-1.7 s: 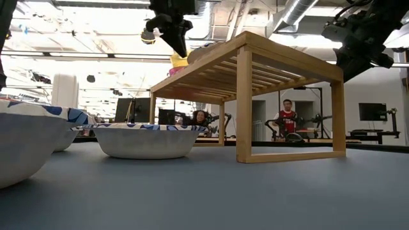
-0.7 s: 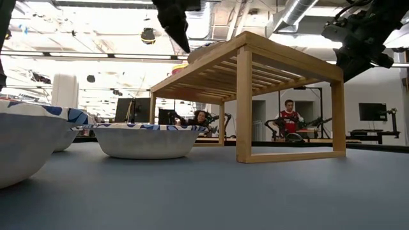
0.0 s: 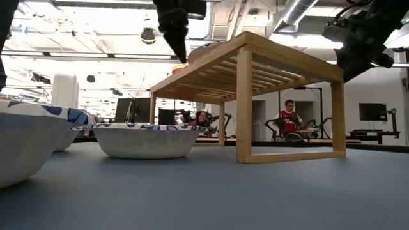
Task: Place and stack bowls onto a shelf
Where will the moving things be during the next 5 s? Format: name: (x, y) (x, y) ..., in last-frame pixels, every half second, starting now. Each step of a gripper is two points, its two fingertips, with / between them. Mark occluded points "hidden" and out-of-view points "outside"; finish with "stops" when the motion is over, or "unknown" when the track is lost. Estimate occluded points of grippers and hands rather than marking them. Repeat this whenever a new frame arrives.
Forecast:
robot's left gripper: (185, 63)/(185, 63) (202, 59)/(202, 59) (174, 31)/(174, 31) outside outside outside outside outside outside outside outside

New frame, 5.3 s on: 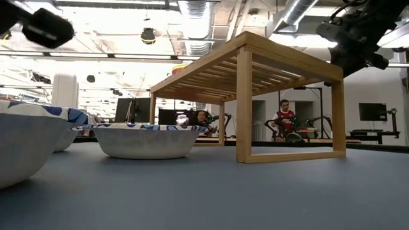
teal plastic bowl: hidden (14, 27) (147, 10) (183, 28) (190, 53) (188, 59) (188, 62) (187, 66) stops
robot's left gripper: outside (36, 35)/(36, 35) (148, 13)/(148, 13) (169, 28)/(169, 28) (178, 56)/(178, 56) (172, 62)/(172, 62) (175, 60)/(175, 60) (180, 57)/(186, 53) (185, 46)/(186, 46) (184, 60)/(184, 60) (189, 55)/(189, 55)

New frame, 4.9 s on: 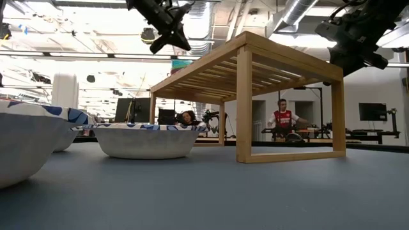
orange plastic bowl: hidden hidden hidden hidden hidden hidden hidden (0, 88) (32, 72) (85, 46) (138, 19)
blue-rimmed white paper bowl: (19, 142) (19, 142) (19, 142) (19, 142) (19, 142) (19, 142) (19, 142) (17, 141) (15, 141) (13, 140) (10, 139)
robot's left gripper: (190, 49)/(190, 49) (186, 66)/(186, 66) (196, 17)/(196, 17) outside outside outside outside outside outside outside (120, 7)/(120, 7)

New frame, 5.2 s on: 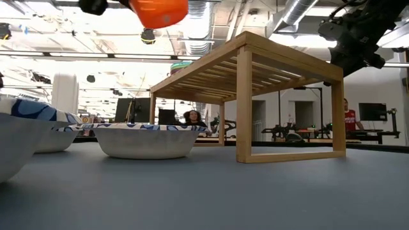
orange plastic bowl: (159, 8) (173, 30) (187, 52) (188, 60) (186, 65) stops
robot's left gripper: (139, 13)/(139, 13) (164, 36)/(164, 36) (176, 53)/(176, 53) (172, 55)/(172, 55) (173, 55)/(177, 52) (180, 44)/(183, 41) (186, 57)/(186, 57) (185, 64)/(185, 64) (186, 55)/(186, 55) (164, 1)/outside (132, 4)/outside
robot's right gripper: (325, 84)/(326, 84) (325, 84)/(326, 84) (325, 84)/(326, 84) (325, 92)/(326, 93) (327, 95)/(328, 96) stops

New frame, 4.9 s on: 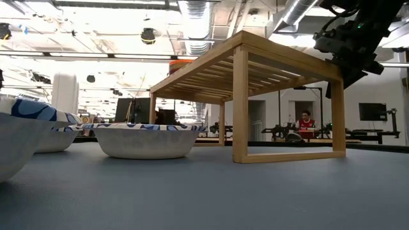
blue-rimmed white paper bowl: (43, 137) (43, 137) (43, 137) (43, 137) (74, 102) (112, 59) (150, 15) hidden (229, 6) (239, 25) (238, 31)
blue-rimmed white paper bowl: (145, 140) (145, 140) (145, 140) (145, 140) (147, 140) (150, 140) (153, 141) stops
robot's left gripper: outside (79, 63)/(80, 59) (39, 116)/(41, 117) (19, 140)/(23, 142) (28, 133)/(28, 133) (94, 60)/(94, 60) outside outside outside (209, 33)/(209, 33) (211, 36)/(211, 36)
robot's right gripper: (329, 96)/(330, 96) (329, 96)/(330, 97) (329, 96)/(330, 97) (329, 96)/(330, 97) (329, 96)/(330, 97) (329, 96)/(330, 97) (329, 96)/(330, 97) (329, 96)/(330, 97) (327, 95)/(328, 96) (325, 95)/(326, 95) (363, 99)/(364, 99)

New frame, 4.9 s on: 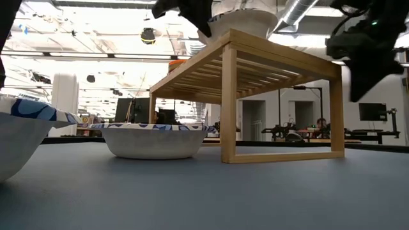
blue-rimmed white paper bowl: (238, 31) (239, 31) (241, 34) (251, 51) (249, 49) (248, 46) (249, 49) stops
robot's left gripper: (211, 36)/(211, 36) (211, 36)/(211, 36) (212, 40)/(212, 40) (219, 56)/(219, 56) (220, 53)/(218, 54) (225, 42)/(214, 48) (226, 12)/(216, 17) outside (114, 35)/(117, 27) (108, 110)/(117, 104) (112, 138)/(123, 131)
robot's right gripper: (351, 100)/(352, 101) (364, 34)/(365, 36) outside outside outside outside outside outside outside stops

